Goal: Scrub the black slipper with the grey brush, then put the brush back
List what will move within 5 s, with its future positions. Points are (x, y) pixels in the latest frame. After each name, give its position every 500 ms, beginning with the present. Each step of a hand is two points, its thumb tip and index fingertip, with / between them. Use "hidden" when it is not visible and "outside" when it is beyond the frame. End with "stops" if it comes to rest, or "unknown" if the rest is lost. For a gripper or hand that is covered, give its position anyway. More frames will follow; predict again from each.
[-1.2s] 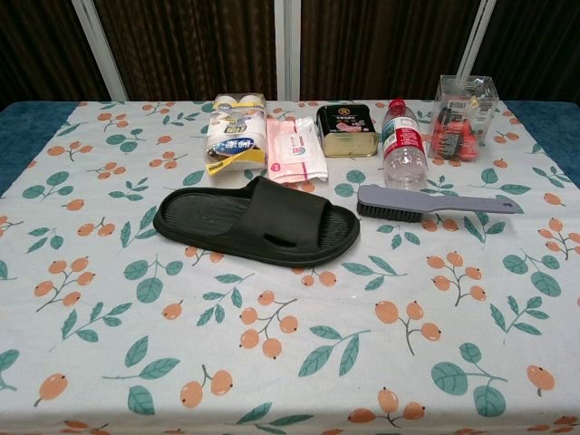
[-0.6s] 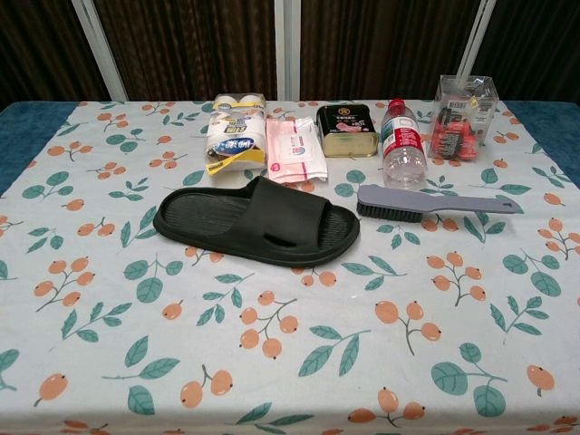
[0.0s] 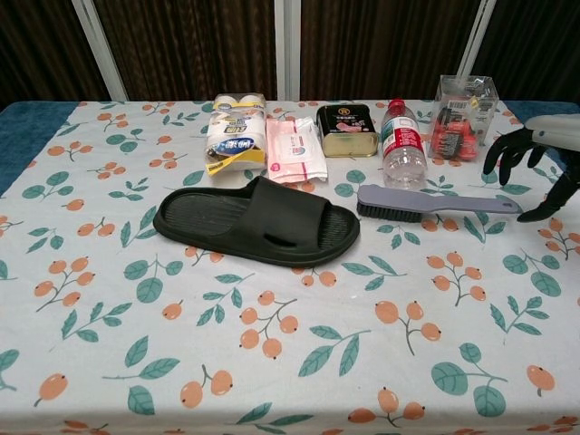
grey brush: (432, 203) (432, 203) (432, 204) (431, 197) (438, 158) (432, 120) (407, 100) (394, 114) (362, 152) (336, 178) (329, 182)
left robot hand: outside outside outside outside outside outside (124, 211)/(186, 134) (168, 237)/(223, 175) (180, 241)/(224, 189) stops
right robot hand: (519, 218)/(486, 172) (482, 236)/(457, 196) (462, 239)/(447, 206) (445, 231)/(442, 197) (452, 186)/(453, 160) (447, 143)/(451, 124) (421, 124)/(425, 107) (409, 137)/(410, 119) (380, 169)/(379, 151) (358, 193)/(354, 173) (350, 194)/(344, 173)

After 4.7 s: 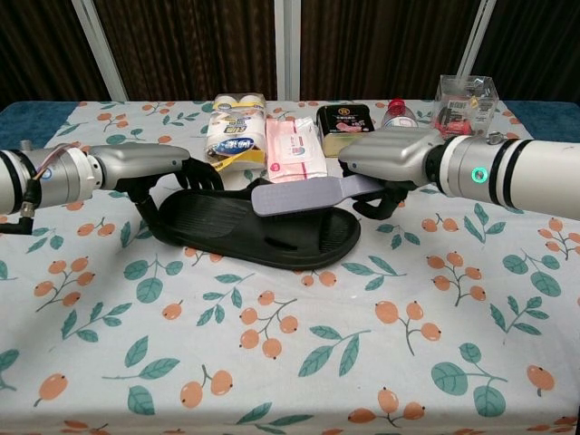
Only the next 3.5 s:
grey brush: (332, 190) (326, 177) (338, 205) (315, 178) (322, 199) (404, 154) (456, 184) (445, 209)
left robot hand: (179, 243)/(222, 191) (179, 243)/(223, 191) (176, 242)/(220, 190) (176, 242)/(220, 190) (173, 242)/(217, 190) (169, 234)/(227, 166) (106, 176)/(151, 89) outside
right robot hand: (354, 206)/(347, 184) (348, 187)/(343, 166) (363, 213)/(353, 191) (337, 188)/(331, 167) (345, 212)/(335, 190) (419, 170)/(419, 149) (475, 216)/(469, 184) (503, 210)/(459, 139)

